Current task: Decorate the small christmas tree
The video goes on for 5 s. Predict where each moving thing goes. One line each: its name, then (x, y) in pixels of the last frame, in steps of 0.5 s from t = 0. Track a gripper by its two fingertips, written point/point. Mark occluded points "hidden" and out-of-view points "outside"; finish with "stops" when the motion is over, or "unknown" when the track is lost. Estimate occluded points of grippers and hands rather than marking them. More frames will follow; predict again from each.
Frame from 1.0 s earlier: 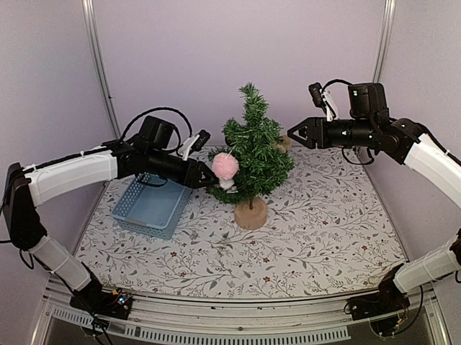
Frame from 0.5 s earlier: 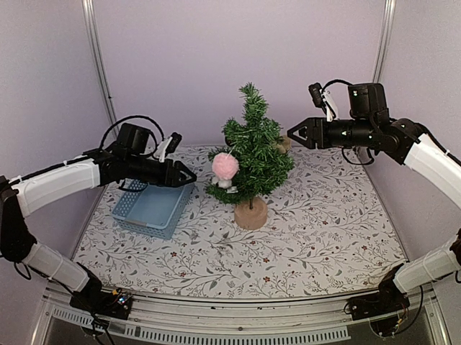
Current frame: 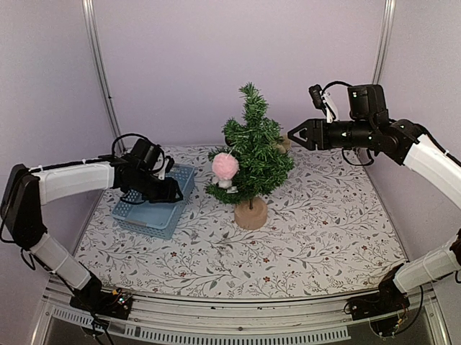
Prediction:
blue plastic basket: (153, 201) (152, 204) (152, 209) (154, 212) stops
red berry sprig: hidden hidden hidden hidden hidden hidden hidden (194, 120) (231, 123) (250, 125) (255, 116)
robot's left gripper: (171, 199)/(182, 198) (176, 215)/(177, 215) (172, 224)/(188, 224) (165, 201)/(173, 199) (178, 217)/(186, 217) (164, 210)/(165, 210) (162, 155)/(162, 155) (198, 106)/(198, 106) (245, 122)/(245, 122) (249, 118)/(249, 119) (250, 118)/(252, 120)
robot's right gripper: (288, 135)/(300, 135) (288, 135)/(300, 135) (289, 136)/(300, 135) (289, 136)/(301, 135) (290, 137)/(302, 136) (291, 137)/(303, 136) (293, 121)/(305, 118) (285, 103)/(289, 100) (262, 114)/(262, 110) (253, 116)/(253, 114) (252, 114)/(252, 114)

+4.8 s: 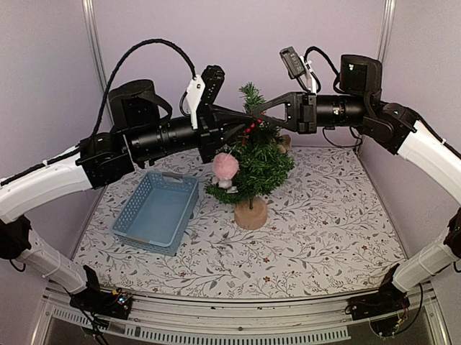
red berry sprig: (251, 127) (261, 94) (268, 79) (265, 86) (260, 95) (258, 98) (257, 99) (260, 102) (263, 103) stops
robot's left gripper: (251, 119)/(251, 120) (229, 107)/(248, 126) (194, 98)/(217, 109) (192, 100)/(216, 110) (192, 104)/(216, 114) (194, 106)/(217, 117) (195, 107)/(218, 118) (197, 108)/(219, 119) (197, 108)/(220, 120) (188, 111)/(211, 117) (151, 120)/(173, 114)
robot's right gripper: (252, 114)/(252, 114) (257, 99)/(257, 99) (282, 58)/(283, 58) (271, 80)/(271, 80) (265, 87)/(265, 87) (263, 89)/(263, 89) (259, 94)/(260, 94) (258, 95)/(262, 93) (256, 93)/(267, 90) (257, 89)/(278, 84) (309, 85)/(330, 87)

